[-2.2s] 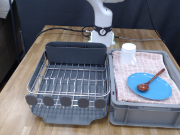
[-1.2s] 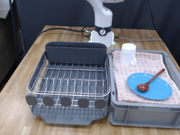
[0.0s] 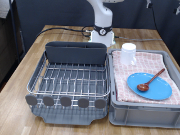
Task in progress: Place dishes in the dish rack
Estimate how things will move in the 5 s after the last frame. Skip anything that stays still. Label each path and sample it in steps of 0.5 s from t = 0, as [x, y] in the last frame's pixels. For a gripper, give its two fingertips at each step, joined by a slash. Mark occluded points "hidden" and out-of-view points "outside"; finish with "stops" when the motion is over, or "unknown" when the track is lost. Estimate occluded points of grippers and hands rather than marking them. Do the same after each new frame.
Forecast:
gripper: [150, 9]/[172, 14] [154, 18]/[177, 23] [150, 38]/[172, 45] [147, 52]/[167, 58] [148, 52]/[169, 59] [150, 57]/[170, 63] [149, 65]/[169, 72] [148, 72]/[167, 79] [146, 75]/[165, 83] [148, 78]/[161, 83] [151, 80]/[156, 81]

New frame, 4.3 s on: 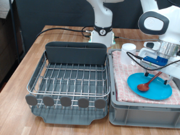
brown wooden spoon: [150, 81] [150, 81] [151, 80] [148, 67] [142, 56] [131, 49] [120, 43] [109, 36] [99, 30] [94, 27] [91, 26]
gripper: [146, 76]/[164, 84] [149, 79]/[158, 82] [153, 79]/[155, 80] [151, 66]/[153, 67] [144, 53]/[146, 54] [137, 49]/[138, 50] [125, 42]/[126, 43] [113, 37]/[113, 38] [102, 30]/[102, 31] [94, 24]/[94, 24] [97, 27]/[97, 28]

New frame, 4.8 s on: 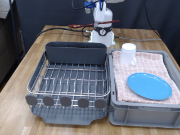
brown wooden spoon: [91, 24] [91, 29] [91, 33] [90, 37] [88, 41] [86, 44] [84, 47] [83, 48] [82, 50] stops
gripper: [95, 25]/[95, 26] [100, 32]/[100, 32] [98, 34]/[98, 35] [94, 36]/[94, 37] [91, 39]/[91, 40] [89, 42]/[89, 42] [88, 41]/[88, 44] [84, 36]/[84, 44] [89, 26]/[90, 33] [97, 18]/[106, 25] [101, 19]/[115, 25]

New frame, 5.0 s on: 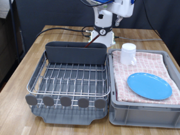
gripper: [101, 19]/[115, 25] [112, 25]/[130, 30] [129, 29]/[149, 34] [133, 33]/[154, 37] [134, 40]/[155, 43] [134, 55]/[154, 54] [131, 65]/[151, 65] [130, 70]/[148, 71] [128, 73]/[146, 73] [128, 74]/[146, 74] [129, 76]/[147, 76]

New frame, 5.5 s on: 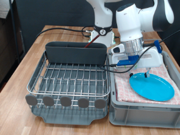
blue plate: [152, 87] [157, 88] [157, 86] [151, 76] [143, 61] [133, 49] [120, 49] [92, 46] [75, 44] [71, 45] [65, 46]
gripper: [133, 77]/[146, 77] [139, 77]/[140, 77] [137, 75]/[138, 75] [134, 61]/[135, 61] [130, 43]/[131, 43] [124, 31]/[124, 31] [109, 31]/[110, 31] [82, 29]/[82, 29] [63, 26]/[64, 26] [61, 26]/[62, 27] [54, 27]/[55, 27]

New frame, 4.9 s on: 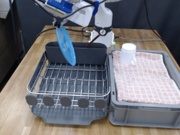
blue plate: [66, 45] [60, 48] [55, 51] [54, 56] [52, 61] [51, 66] [51, 69] [52, 71] [52, 72] stops
gripper: [56, 26]/[56, 27] [48, 29]/[49, 29] [47, 31]/[48, 31] [47, 37]/[47, 37] [44, 43]/[44, 44] [43, 49]/[43, 49] [43, 52]/[44, 52] [45, 54]/[45, 54] [43, 51]/[52, 55] [46, 45]/[66, 51] [49, 27]/[72, 32]

